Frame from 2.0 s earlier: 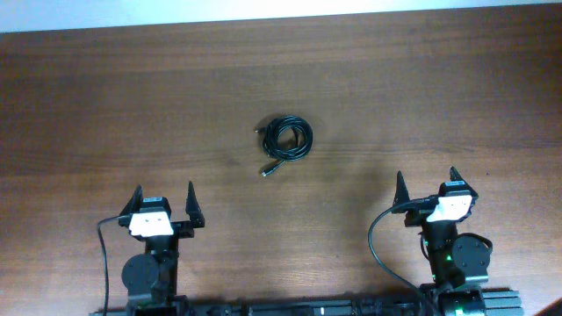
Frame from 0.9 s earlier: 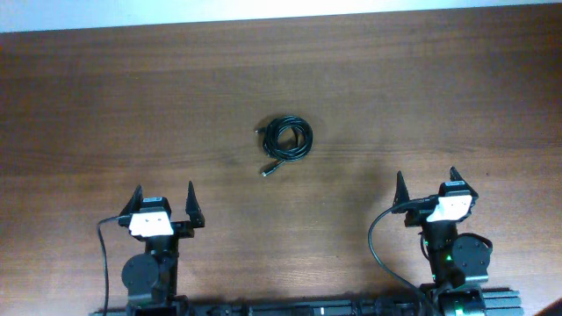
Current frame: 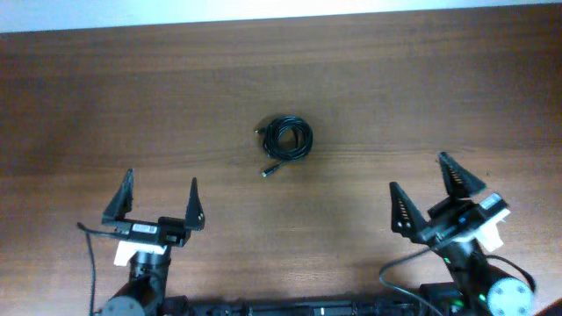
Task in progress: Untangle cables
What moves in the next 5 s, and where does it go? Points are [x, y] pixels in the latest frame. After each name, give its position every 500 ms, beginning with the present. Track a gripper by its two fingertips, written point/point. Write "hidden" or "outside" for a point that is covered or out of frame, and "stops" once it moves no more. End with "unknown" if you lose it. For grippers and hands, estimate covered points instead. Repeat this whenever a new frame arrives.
black cable with gold plug: [287, 140] [287, 140] [287, 140] [287, 140] [287, 140] [298, 140] [308, 140] [312, 127] [321, 61] [358, 14] [308, 38]
black cable with large plugs: [287, 140] [287, 140] [287, 140] [287, 140] [287, 140] [295, 142] [302, 144] [306, 134] [312, 106] [322, 162] [322, 162]
thin black cable: [287, 140] [287, 140] [287, 140] [287, 140] [287, 140] [295, 142] [302, 144] [306, 134] [312, 107] [323, 169] [323, 169]
robot's left gripper: [133, 170]/[191, 178] [185, 88]/[223, 95] [232, 130]/[260, 125] [231, 127]/[260, 123] [231, 127]/[260, 123] [239, 127]/[268, 124] [242, 127]/[272, 124] [245, 126]/[275, 123] [245, 124]/[275, 121] [246, 122]/[275, 118] [234, 84]/[251, 91]
robot's right gripper: [393, 180]/[436, 154] [332, 131]/[363, 119] [302, 142]/[325, 148] [304, 134]/[319, 139] [303, 132]/[312, 136] [305, 135]/[305, 135] [296, 96]/[309, 98] [341, 141]/[342, 141] [322, 19]/[322, 19] outside outside

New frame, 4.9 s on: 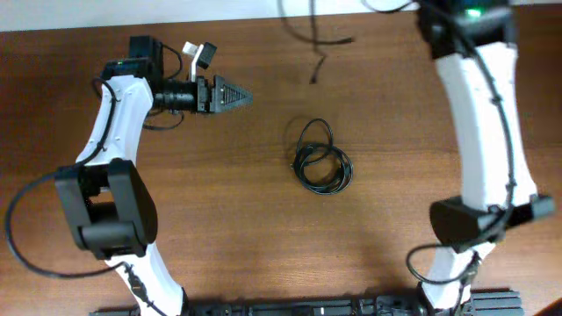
black cable with gold plug: [313, 33] [289, 56] [265, 78] [241, 101] [232, 97] [178, 93] [37, 77] [62, 102] [73, 88] [83, 74] [88, 68]
robot's left gripper: [244, 102]/[255, 98] [244, 54]/[249, 78] [246, 60]/[246, 70] [248, 59]/[247, 71] [252, 66]/[252, 66] outside outside [121, 30]/[148, 36] [60, 161]/[78, 127] [37, 140]/[56, 116] [149, 75]/[177, 75]
robot's right gripper: outside outside [209, 14]/[209, 14] [224, 6]/[225, 6] outside/[248, 13] [381, 59]/[421, 76] [366, 99]/[408, 111] [366, 102]/[408, 114] stops

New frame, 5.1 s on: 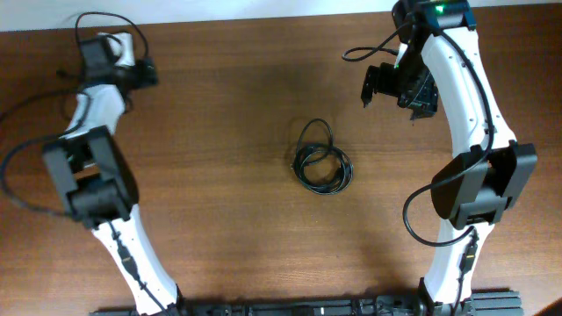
black cable with gold plug: [88, 68] [88, 68] [88, 68] [87, 67] [93, 60] [121, 63] [131, 60] [142, 58] stops
black cable with large plugs: [322, 162] [322, 162] [322, 162] [322, 162] [322, 162] [322, 162] [322, 162] [322, 162] [322, 162] [320, 160] [330, 113]
thin black cable: [323, 169] [323, 169] [323, 169] [323, 169] [323, 169] [323, 169] [323, 169] [323, 169] [323, 169] [323, 169] [336, 133]
robot's left gripper: [135, 73]/[162, 67] [75, 101]/[75, 101] [77, 80]/[106, 64] [98, 74]/[113, 72] [104, 29]/[104, 29] [222, 41]/[222, 41] [143, 37]/[151, 39] [192, 53]/[218, 51] [312, 142]/[335, 151] [276, 115]/[301, 121] [323, 79]/[323, 79]
robot's right gripper: [367, 106]/[409, 117] [367, 105]/[409, 117] [368, 113]/[412, 125] [368, 113]/[413, 125] [368, 113]/[413, 125] [368, 112]/[412, 123] [368, 112]/[412, 122] [366, 104]/[409, 114] [435, 98]/[475, 120] stops

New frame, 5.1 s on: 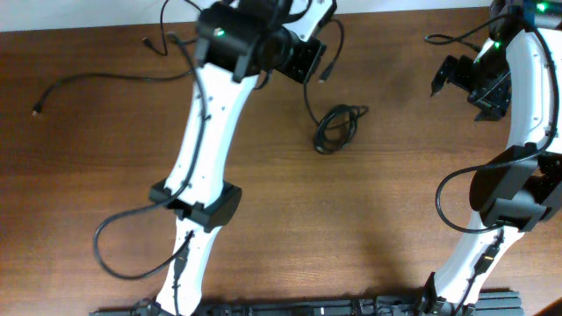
black cable with large plugs: [332, 107] [274, 99] [286, 113] [291, 118] [283, 102] [286, 98] [276, 89] [226, 45] [146, 62] [160, 69] [101, 142]
thin black cable: [337, 128] [276, 119] [295, 139] [307, 157] [306, 174] [308, 173] [304, 171] [278, 158] stops
robot's left gripper: [326, 57]/[326, 57] outside outside outside [230, 15]/[274, 28] [271, 28]/[292, 42] [286, 16]/[286, 16] outside outside outside outside
robot's right gripper: [433, 95]/[474, 118] [433, 95]/[474, 118] [349, 98]/[375, 107] [269, 102]/[269, 102] [269, 21]/[269, 21] [260, 14]/[260, 14] outside/[265, 26] [277, 96]/[317, 100] [300, 102]/[341, 108] stops

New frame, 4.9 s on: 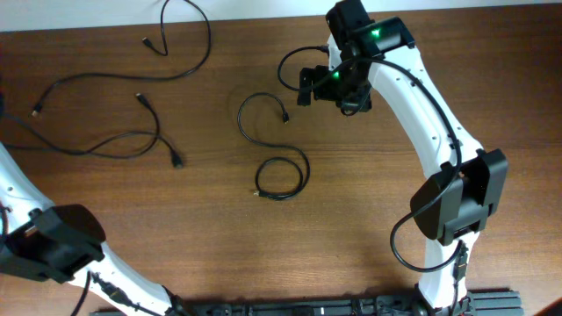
black cable with large plugs: [101, 140] [103, 149] [102, 156] [99, 156] [96, 153] [93, 150] [84, 149] [72, 149] [73, 142] stops
robot's left gripper: outside outside outside [46, 146]/[58, 116] [74, 179]/[77, 160] [73, 140]/[73, 138] [21, 225]/[31, 187] [66, 192]/[66, 192] [90, 148]/[90, 146] [182, 103]/[213, 80] [291, 153]/[330, 154]
robot's right gripper: [301, 102]/[342, 107] [301, 102]/[342, 107] [301, 102]/[342, 107] [301, 102]/[342, 108] [301, 102]/[342, 107] [301, 102]/[342, 107] [301, 102]/[342, 107] [301, 102]/[342, 107] [301, 102]/[342, 107] [298, 94]/[338, 100] [427, 79]/[467, 98]

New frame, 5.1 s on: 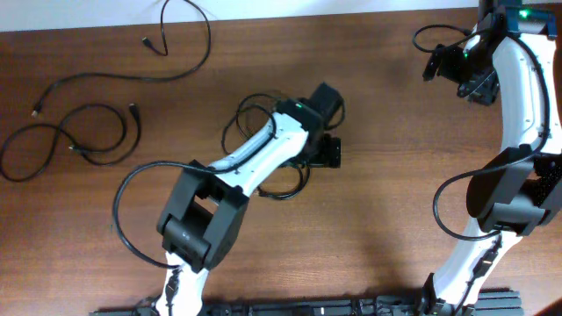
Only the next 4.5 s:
thin black cable: [276, 154] [273, 148] [197, 157] [76, 192] [59, 203] [70, 215] [59, 221] [52, 226] stops
robot's left gripper: [295, 164]/[335, 163] [307, 172]/[315, 171] [221, 105]/[221, 105] [13, 183]/[13, 183] [45, 203]/[52, 185] [79, 202]/[82, 193] [53, 213]/[55, 209] [108, 98]/[142, 71] [244, 95]/[287, 109] [241, 94]/[284, 109]
robot's right gripper: [427, 79]/[467, 98] [427, 79]/[467, 98] [427, 79]/[467, 98] [427, 79]/[467, 97] [427, 79]/[467, 98] [427, 79]/[467, 98] [427, 79]/[467, 98] [427, 79]/[467, 98] [385, 97]/[425, 113] [429, 206]/[489, 201]

